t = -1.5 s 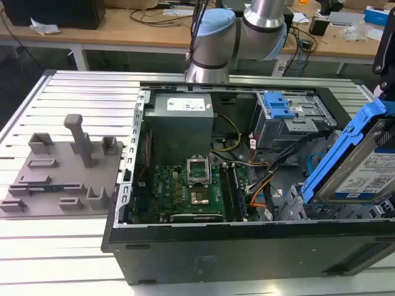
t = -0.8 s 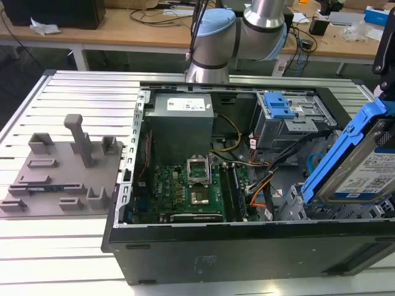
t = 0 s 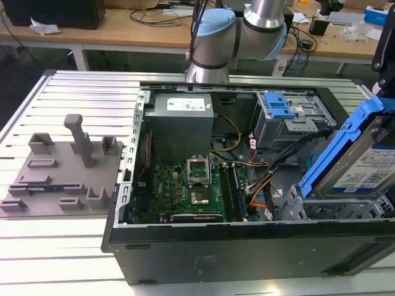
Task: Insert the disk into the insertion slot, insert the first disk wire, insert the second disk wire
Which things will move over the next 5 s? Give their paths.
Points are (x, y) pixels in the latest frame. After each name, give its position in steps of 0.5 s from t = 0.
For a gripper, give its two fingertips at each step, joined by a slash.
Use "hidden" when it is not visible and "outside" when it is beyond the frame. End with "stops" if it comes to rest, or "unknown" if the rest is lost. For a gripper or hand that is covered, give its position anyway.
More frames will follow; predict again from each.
hard drive in blue caddy: (370, 154) (372, 153) (373, 152) (374, 151) (374, 149) (375, 148) (375, 147) (375, 146) (372, 143) (369, 140) (367, 138)
gripper: (371, 122)/(385, 141) (369, 119)/(383, 138) (372, 120)/(386, 139) (373, 120)/(387, 139) (373, 120)/(387, 139) (377, 120)/(391, 139) (378, 119)/(392, 138) (374, 115)/(387, 133) (370, 112)/(383, 130) (366, 109)/(379, 125) (366, 107)/(378, 124)

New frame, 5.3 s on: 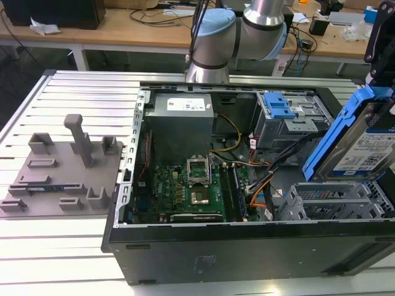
hard drive in blue caddy: (367, 138) (366, 139) (366, 141) (365, 142) (364, 145) (362, 147) (361, 149) (359, 151) (358, 153) (356, 155) (355, 158)
gripper: (365, 108)/(378, 124) (365, 108)/(377, 125) (364, 110)/(376, 126) (363, 112)/(375, 129) (363, 115)/(375, 132) (361, 118)/(373, 135) (359, 121)/(371, 138) (358, 123)/(369, 140) (357, 125)/(368, 142) (355, 128)/(366, 145) (353, 131)/(364, 148)

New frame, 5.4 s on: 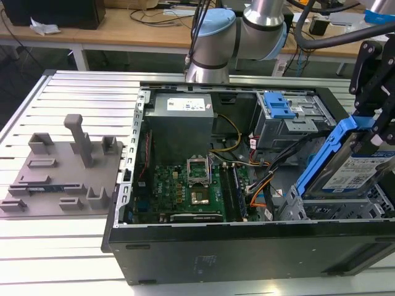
hard drive in blue caddy: (353, 160) (351, 164) (347, 169) (343, 175) (334, 189) (327, 201) (323, 207) stops
gripper: (352, 134)/(362, 150) (349, 139)/(359, 155) (344, 147)/(353, 164) (340, 154)/(350, 170) (337, 160)/(346, 177) (335, 156)/(349, 181) (335, 156)/(348, 181) (335, 156)/(348, 181) (335, 157)/(348, 181) (332, 152)/(345, 175) (332, 154)/(348, 174)

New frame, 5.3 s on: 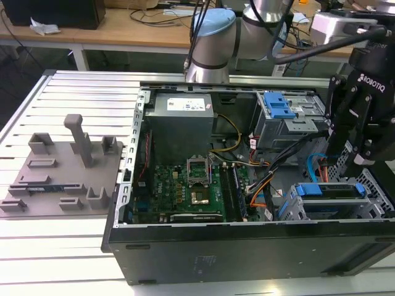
gripper: (334, 156)/(351, 176) (333, 155)/(350, 172) (327, 149)/(342, 165) (320, 136)/(333, 150) (332, 136)/(346, 149) (334, 139)/(346, 152) (334, 136)/(345, 148) (335, 137)/(347, 148) (333, 140)/(344, 151) (333, 145)/(342, 154) (335, 144)/(344, 153)

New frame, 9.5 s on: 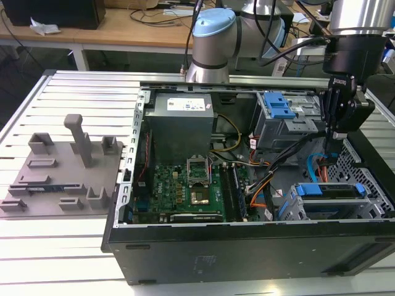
gripper: (333, 150)/(335, 152) (333, 150)/(335, 152) (335, 148)/(337, 149) (337, 151)/(339, 153) (340, 158)/(342, 160) (341, 163)/(343, 165) (339, 161)/(341, 163) (344, 163)/(345, 166) (341, 161)/(343, 164) (339, 159)/(341, 162) (341, 164)/(343, 167)

